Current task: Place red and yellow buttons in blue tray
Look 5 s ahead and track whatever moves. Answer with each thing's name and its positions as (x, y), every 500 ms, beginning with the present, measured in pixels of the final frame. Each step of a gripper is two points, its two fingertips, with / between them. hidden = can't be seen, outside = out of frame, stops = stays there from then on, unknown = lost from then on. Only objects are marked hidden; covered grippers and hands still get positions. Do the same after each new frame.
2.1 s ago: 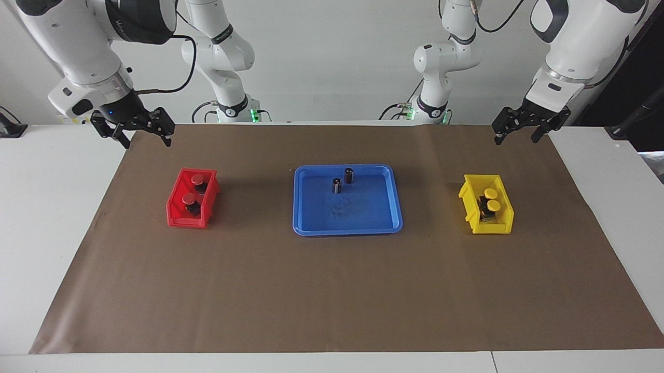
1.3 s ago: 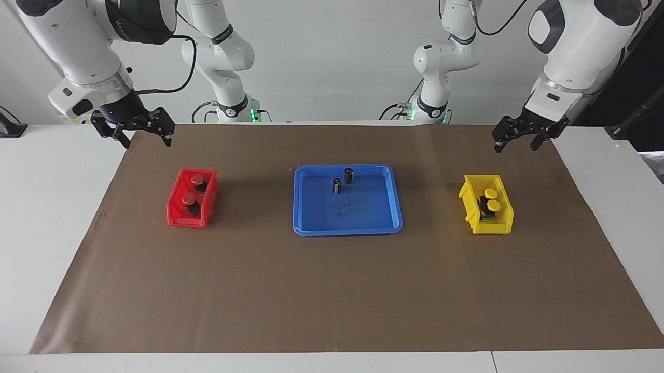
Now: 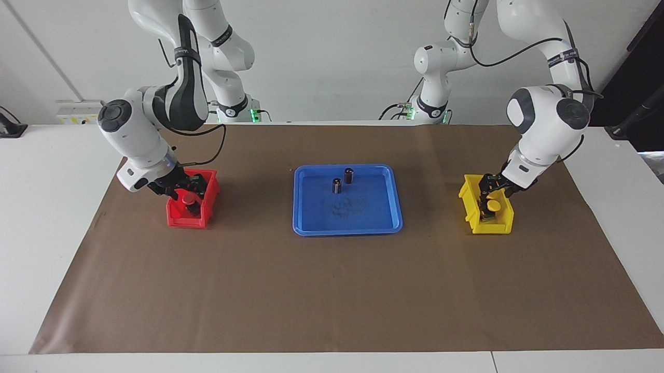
red push button: (191, 204) (191, 204) (191, 204) (191, 204) (194, 193) (305, 194) (335, 211) stops
yellow push button: (488, 198) (488, 198) (488, 198) (488, 198) (488, 198) (489, 197) (496, 169) (450, 179) (403, 194) (381, 194) (359, 206)
robot's left gripper: (485, 197)/(507, 196) (482, 196)/(504, 196) (480, 195)/(501, 195) (481, 197)/(501, 197) (479, 195)/(498, 195) (483, 194)/(495, 194) (492, 161)/(506, 162) (436, 176)/(449, 176) (403, 192)/(416, 192) (369, 185)/(381, 185) (353, 203)/(365, 203)
robot's right gripper: (178, 199)/(202, 197) (178, 200)/(198, 198) (182, 201)/(199, 200) (184, 202)/(197, 200) (187, 188)/(202, 186) (305, 189)/(320, 188) (330, 209)/(343, 208) (334, 207)/(346, 207) (323, 204)/(347, 205) (225, 194)/(259, 196) (176, 192)/(204, 191)

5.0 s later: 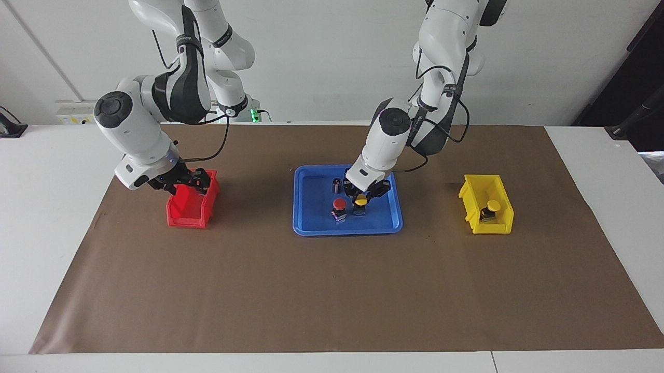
red push button: (199, 183) (199, 183) (199, 183) (199, 183) (199, 183) (199, 183) (199, 183) (199, 183) (195, 181) (224, 179) (271, 188)
robot's left gripper: (353, 202)/(365, 202) (351, 205)/(363, 206) (353, 205)/(365, 206) (355, 206)/(367, 206) (354, 207)/(371, 206) (351, 186)/(372, 186) (408, 160)/(439, 157) (515, 157)/(545, 154) (501, 180)/(530, 178) (495, 204)/(515, 203) (491, 208)/(510, 206)
robot's right gripper: (176, 192)/(204, 191) (179, 184)/(202, 181) (185, 183)/(207, 180) (187, 185)/(207, 181) (188, 185)/(207, 181) (188, 185)/(207, 180) (190, 184)/(207, 180) (193, 183)/(205, 180) (190, 179)/(202, 176) (192, 171)/(206, 168) (283, 183)/(297, 182)

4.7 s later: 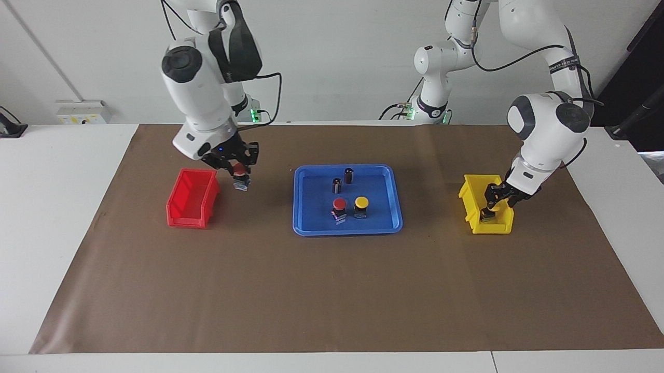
red push button: (241, 178) (291, 194) (314, 203) stops
yellow push button: (490, 210) (490, 210) (490, 210) (490, 210) (487, 197) (482, 178) (433, 185) (399, 196) (389, 205) (384, 210) (382, 211)
robot's left gripper: (491, 208)/(511, 206) (489, 207)/(508, 206) (486, 208)/(505, 206) (487, 211)/(499, 210) (488, 203)/(500, 202) (490, 172)/(504, 172) (432, 182)/(445, 181) (392, 194)/(405, 195) (384, 203)/(397, 203) (378, 211)/(390, 211) (376, 210)/(389, 211)
robot's right gripper: (233, 173)/(248, 172) (297, 190)/(310, 190) (307, 201)/(320, 201) (310, 203)/(322, 202) (298, 203)/(323, 202) (221, 174)/(255, 177) (136, 143)/(173, 149) (107, 136)/(142, 141) stops

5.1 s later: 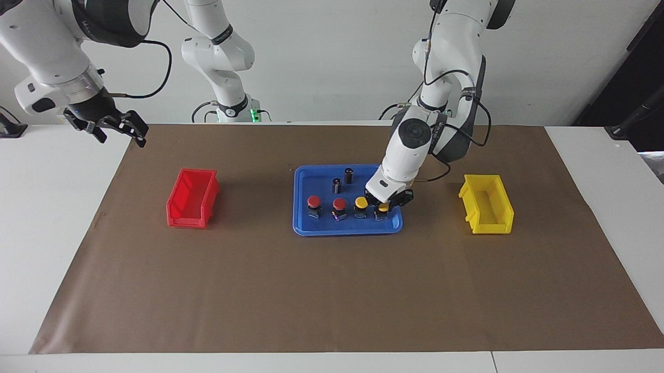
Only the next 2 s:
robot's left gripper: (376, 210)/(388, 211) (375, 210)/(389, 210) (375, 201)/(390, 201) (392, 154)/(424, 154) (453, 149)/(484, 145)

